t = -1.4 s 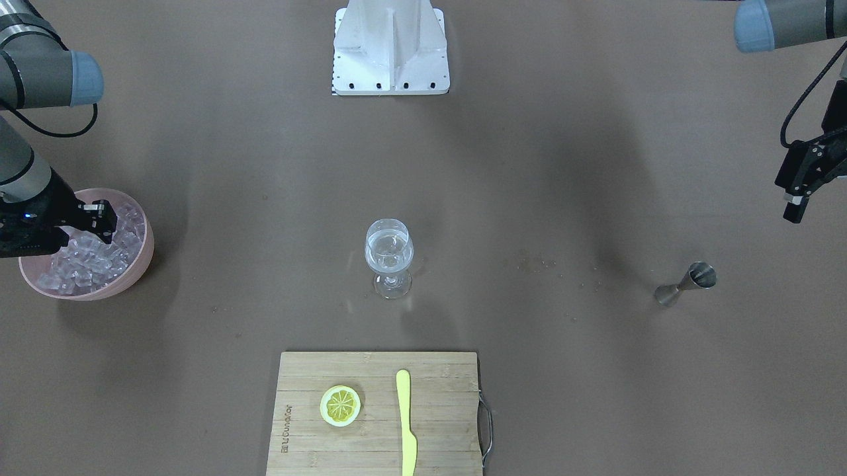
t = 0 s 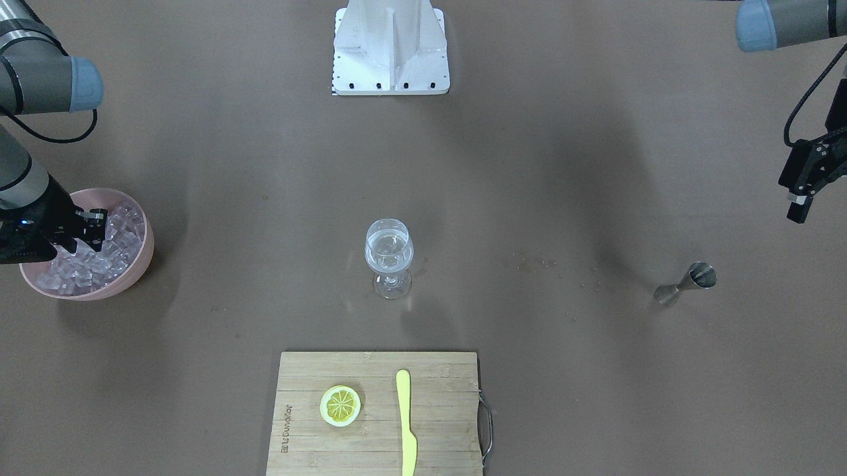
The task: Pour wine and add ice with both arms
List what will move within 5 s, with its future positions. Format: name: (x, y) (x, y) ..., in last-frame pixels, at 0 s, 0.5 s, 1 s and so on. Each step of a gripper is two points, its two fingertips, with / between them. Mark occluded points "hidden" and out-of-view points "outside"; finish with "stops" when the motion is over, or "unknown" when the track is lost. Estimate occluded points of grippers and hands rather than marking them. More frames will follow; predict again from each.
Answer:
clear ice cube: (86, 250) (88, 246) (90, 243) (93, 239) (162, 223) (233, 210) (312, 224) (363, 229) (375, 230) (383, 239) (389, 247)
robot's left gripper: outside/(797, 223) outside/(800, 224) outside/(807, 225) outside/(835, 222) outside outside stops
robot's right gripper: (98, 248)/(78, 249) (90, 248)/(75, 249) (84, 242)/(68, 243) (104, 241)/(88, 243) (148, 229)/(133, 231) (262, 215)/(248, 218) (348, 235)/(334, 238) (375, 234)/(361, 237) (385, 231)/(370, 234) (395, 229)/(379, 232) (408, 225)/(363, 234)

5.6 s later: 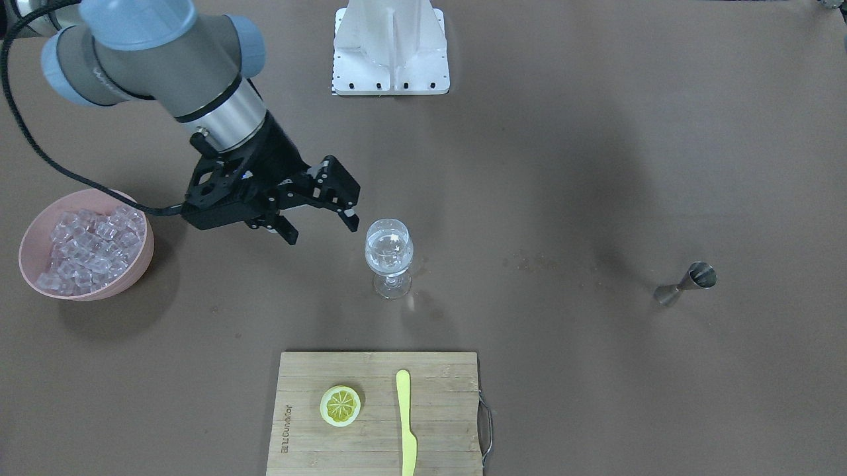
robot's right gripper: (355, 231)/(299, 243) (242, 238)/(177, 250) (90, 248)/(14, 263) outside outside outside outside outside outside outside outside

